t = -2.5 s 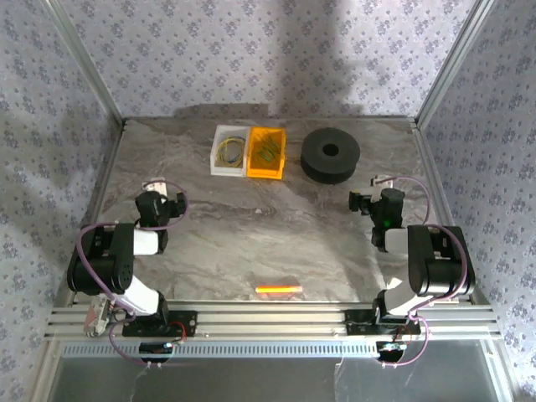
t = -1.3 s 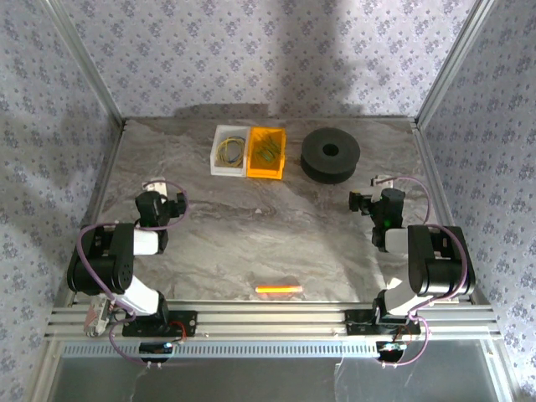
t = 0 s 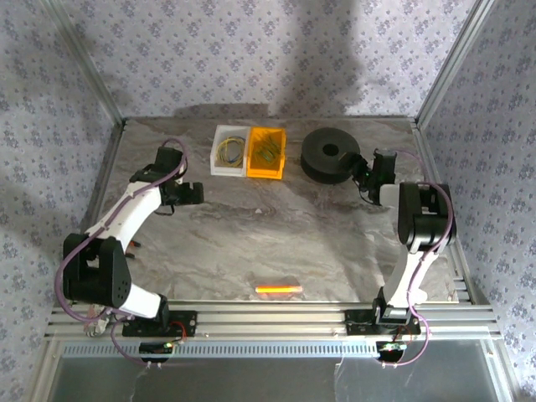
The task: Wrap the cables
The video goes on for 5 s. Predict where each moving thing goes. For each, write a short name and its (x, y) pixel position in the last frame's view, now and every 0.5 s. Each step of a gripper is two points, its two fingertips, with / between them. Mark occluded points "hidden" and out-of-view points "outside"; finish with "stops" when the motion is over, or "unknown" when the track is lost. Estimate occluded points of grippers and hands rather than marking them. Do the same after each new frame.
dark grey spool: (330, 156) (323, 162) (316, 169) (295, 193) (265, 222) (256, 220) stops
robot's left gripper: (166, 199)/(196, 196) (165, 200)/(195, 198) (163, 203)/(193, 201) (165, 202)/(196, 199) (166, 204)/(197, 201) (168, 206)/(199, 203) (169, 205)/(200, 203) (168, 208)/(199, 206) stops
robot's right gripper: (343, 159)/(354, 173) (343, 153)/(345, 156) (351, 150)/(352, 150) (289, 201)/(289, 201) (278, 214)/(279, 214) (273, 210)/(276, 211) (274, 198)/(297, 198) (262, 134)/(286, 124) (263, 140)/(276, 135) (266, 143)/(276, 138) (268, 143)/(273, 141)

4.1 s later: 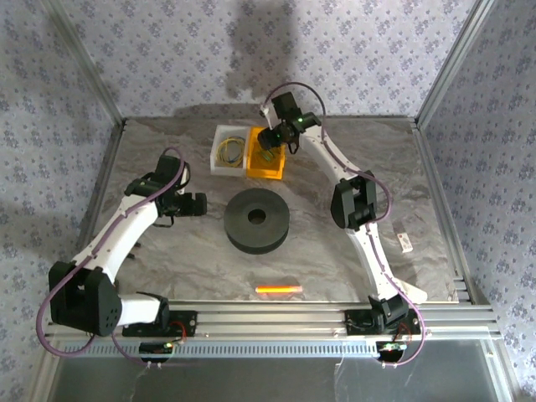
thin green cable: (268, 150) (268, 150) (268, 150) (268, 150) (268, 150) (268, 150) (268, 150) (266, 147) (261, 145) (255, 157) (251, 172)
robot's left gripper: (168, 209)/(200, 207) (169, 209)/(200, 207) (169, 209)/(200, 207) (169, 208)/(200, 207) (169, 208)/(200, 207) (169, 208)/(200, 207) (169, 208)/(200, 207) (169, 208)/(200, 207) (168, 208)/(200, 207) (187, 189)/(214, 189) (226, 179)/(245, 185)
robot's right gripper: (264, 141)/(276, 135) (266, 144)/(276, 139) (268, 143)/(273, 141) (269, 140)/(271, 139) (268, 140)/(275, 137) (268, 142)/(272, 140) (271, 141)/(271, 141) (269, 138)/(269, 138) (263, 118)/(264, 118) (264, 139)/(264, 139) (262, 166)/(262, 166)

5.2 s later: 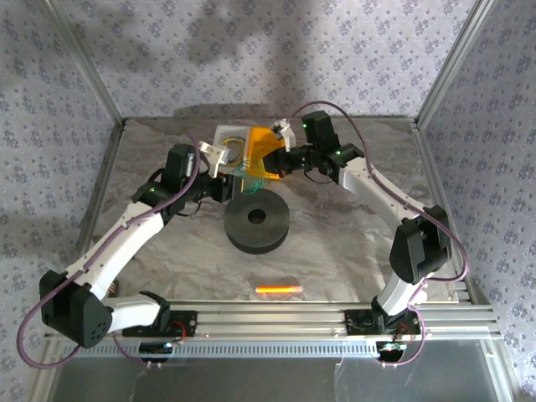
thin green cable: (250, 177) (249, 175) (256, 171) (264, 167) (266, 169) (269, 171) (268, 169) (269, 172) stops
robot's left gripper: (230, 178)/(242, 182) (232, 179)/(233, 180) (225, 182)/(225, 182) (202, 182)/(203, 182) (186, 185)/(187, 185) (225, 188)/(226, 188) (232, 187)/(235, 187) (225, 192)/(238, 193) (208, 189)/(226, 188) (212, 190)/(230, 190) (200, 195)/(225, 198)
robot's right gripper: (260, 164)/(260, 164) (260, 161)/(260, 161) (280, 154)/(280, 154) (326, 145)/(326, 145) (354, 148)/(354, 148) (315, 150)/(315, 150) (307, 145)/(307, 145) (311, 150)/(311, 150) (313, 148)/(313, 148) (310, 149)/(311, 149) (318, 146)/(318, 146)

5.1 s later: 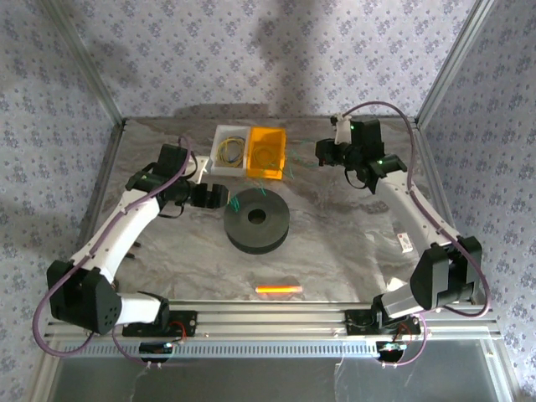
robot's left gripper: (200, 195)/(225, 198) (204, 196)/(220, 198) (207, 202)/(217, 203) (211, 199)/(218, 200) (211, 196)/(218, 196) (215, 191)/(217, 191) (215, 190)/(217, 190) (214, 192)/(218, 192) (213, 196)/(218, 196) (213, 198)/(216, 197) (212, 193)/(213, 193)

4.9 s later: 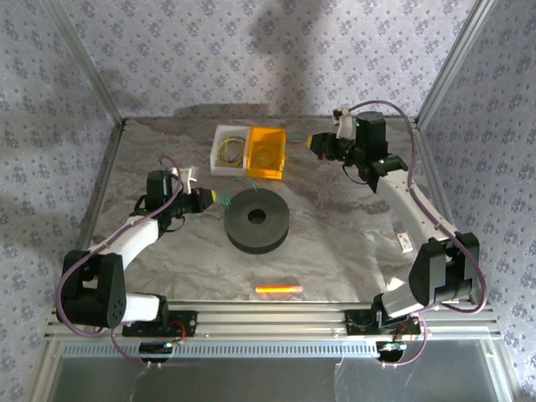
thin green cable: (262, 171) (264, 163) (262, 168) (254, 176) (245, 184) (246, 191) (252, 181) (257, 151) (263, 151) stops
robot's left gripper: (214, 195)/(214, 195) (182, 187)/(182, 187) (139, 180)/(139, 180) (87, 180)/(88, 179) (71, 187)/(72, 186) (71, 186)/(71, 186) (71, 185)/(71, 184) (103, 169)/(104, 168) (134, 162)/(135, 161) (127, 161)/(127, 161) (129, 163)/(129, 163)
robot's right gripper: (309, 141)/(309, 141) (336, 137)/(336, 137) (374, 154)/(374, 154) (391, 163)/(391, 163) (393, 175)/(393, 175) (402, 196)/(402, 197) (417, 202)/(417, 202) (406, 183)/(406, 183) (370, 172)/(373, 178) (330, 146)/(348, 153) (214, 176)/(225, 148)

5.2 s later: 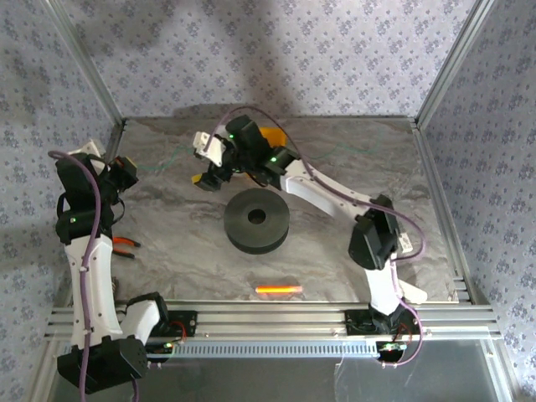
dark grey spool: (256, 220) (256, 220) (256, 220) (256, 220) (256, 220) (256, 220) (260, 219) (261, 219) (262, 219) (230, 206) (207, 207)
thin green cable: (265, 155) (264, 154) (268, 151) (278, 149) (289, 147) (311, 152) (315, 155) (316, 155) (317, 156) (318, 157) (303, 158)
robot's left gripper: (129, 163)/(129, 163) (130, 163)/(131, 162) (121, 164)/(121, 164) (107, 171)/(107, 171) (116, 175)/(137, 160) (179, 214)/(203, 209) (210, 225)/(233, 220) (228, 216)/(244, 209) (237, 214)/(246, 208) (233, 193)/(234, 193) (198, 197)/(199, 197)
robot's right gripper: (195, 177)/(203, 150) (183, 157)/(187, 146) (189, 154)/(189, 153) (189, 166)/(189, 165) (225, 147)/(225, 146) (245, 141)/(245, 141) (244, 141)/(244, 141) (245, 143)/(245, 143) (245, 145)/(246, 145) (247, 149)/(248, 148) (235, 142)/(235, 141)

